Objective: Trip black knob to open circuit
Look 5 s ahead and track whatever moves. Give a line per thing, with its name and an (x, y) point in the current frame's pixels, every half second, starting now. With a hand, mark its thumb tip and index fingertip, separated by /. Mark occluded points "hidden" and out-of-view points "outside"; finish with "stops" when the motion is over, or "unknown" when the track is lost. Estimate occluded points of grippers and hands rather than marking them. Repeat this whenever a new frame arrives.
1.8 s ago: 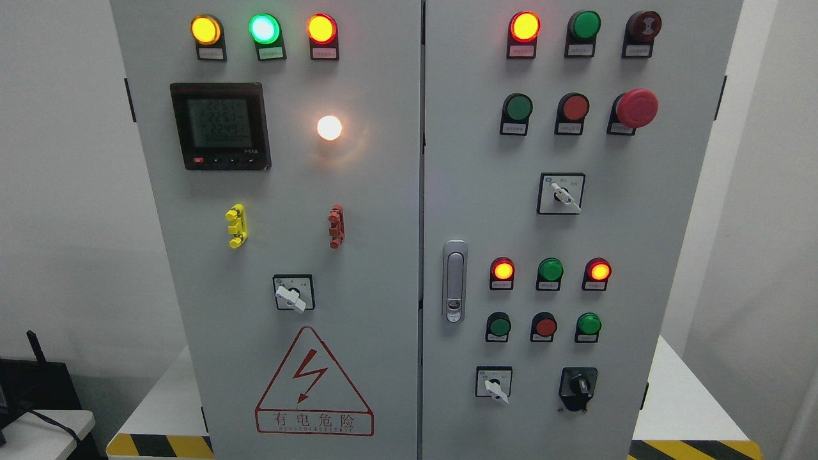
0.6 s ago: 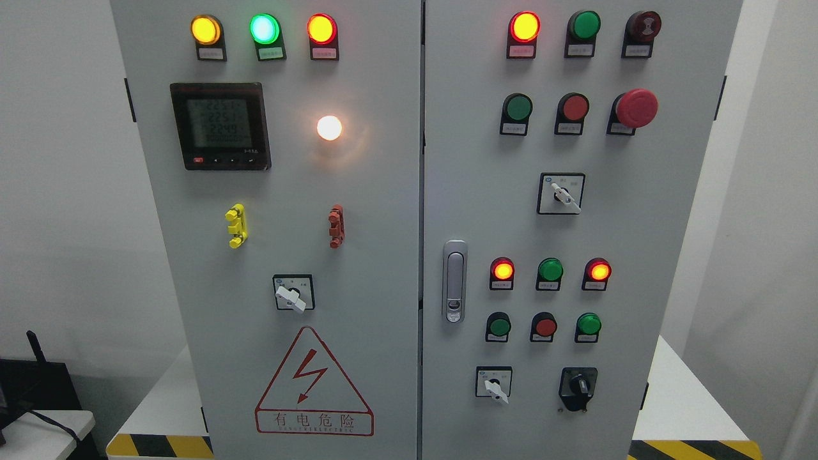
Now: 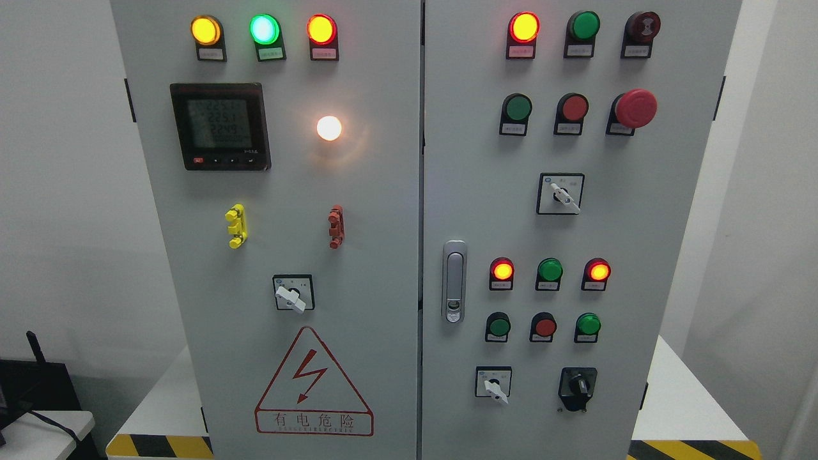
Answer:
right robot hand: outside outside outside outside outside outside outside (629, 456)/(647, 445) (606, 435)/(622, 427) (589, 421)/(605, 414) (579, 412)/(594, 404)

